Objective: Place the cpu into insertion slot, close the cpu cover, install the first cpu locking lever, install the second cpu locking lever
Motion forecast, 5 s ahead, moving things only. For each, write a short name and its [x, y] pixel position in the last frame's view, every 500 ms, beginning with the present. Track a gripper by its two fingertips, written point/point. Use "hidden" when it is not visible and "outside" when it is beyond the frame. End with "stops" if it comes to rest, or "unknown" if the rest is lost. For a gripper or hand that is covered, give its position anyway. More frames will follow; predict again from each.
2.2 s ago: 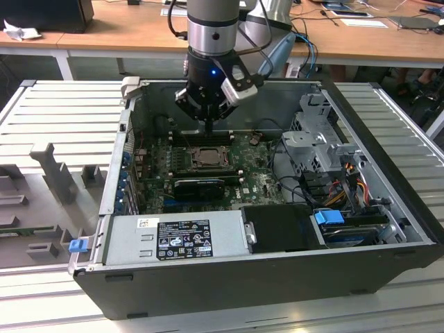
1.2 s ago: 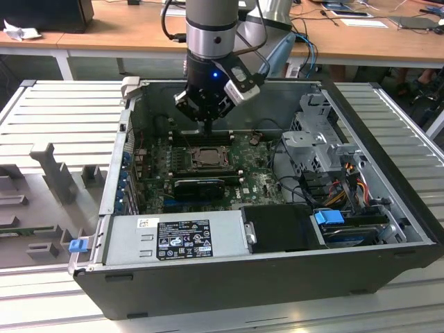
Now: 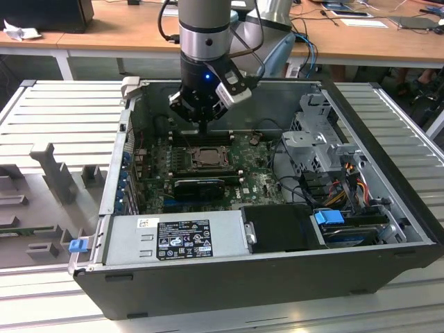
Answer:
gripper: [203, 135]/[202, 135] [200, 135]/[200, 135] [199, 136]/[199, 136] [197, 136]/[196, 136] [189, 136]/[189, 136] [183, 136]/[182, 136] [178, 135]/[177, 136] [174, 135]/[174, 135] [173, 134]/[173, 134] stops

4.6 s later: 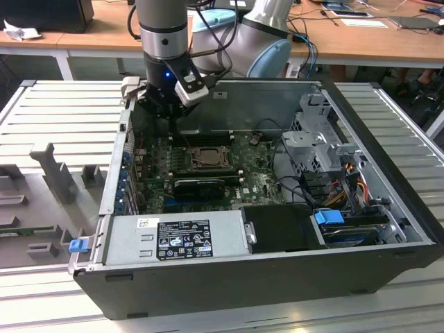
gripper: [174, 132]/[173, 132] [176, 131]/[176, 131] [177, 131]/[177, 131] [178, 131]/[178, 131] [179, 131]/[179, 131] [180, 131]/[179, 131] [180, 131]/[180, 131] [182, 131]/[181, 131] [183, 131]/[183, 131] [185, 131]/[185, 131] [188, 131]/[188, 132]

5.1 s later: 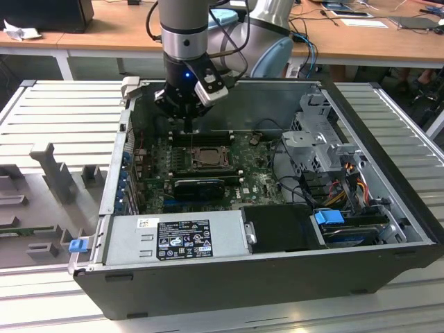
metal cpu locking lever: [192, 138] [203, 140] [205, 141] stops
gripper: [189, 132]/[188, 132] [190, 132]/[190, 132] [192, 132]/[192, 132] [198, 133]/[197, 133] [199, 134]/[199, 134] [204, 137]/[203, 137] [204, 138]/[204, 138] [204, 138]/[204, 138] [205, 138]/[205, 138] [207, 139]/[207, 139] [210, 140]/[210, 140]

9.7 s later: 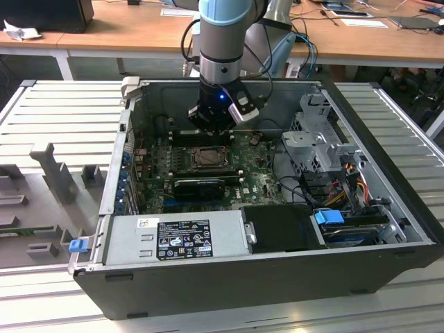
gripper: [215, 143]/[215, 143] [215, 143]/[215, 143] [215, 144]/[215, 144] [216, 145]/[215, 146] [216, 146]/[216, 146] [216, 140]/[216, 140] [217, 138]/[217, 138] [218, 145]/[218, 145] [218, 153]/[218, 153] [218, 157]/[218, 157] [219, 161]/[218, 161]

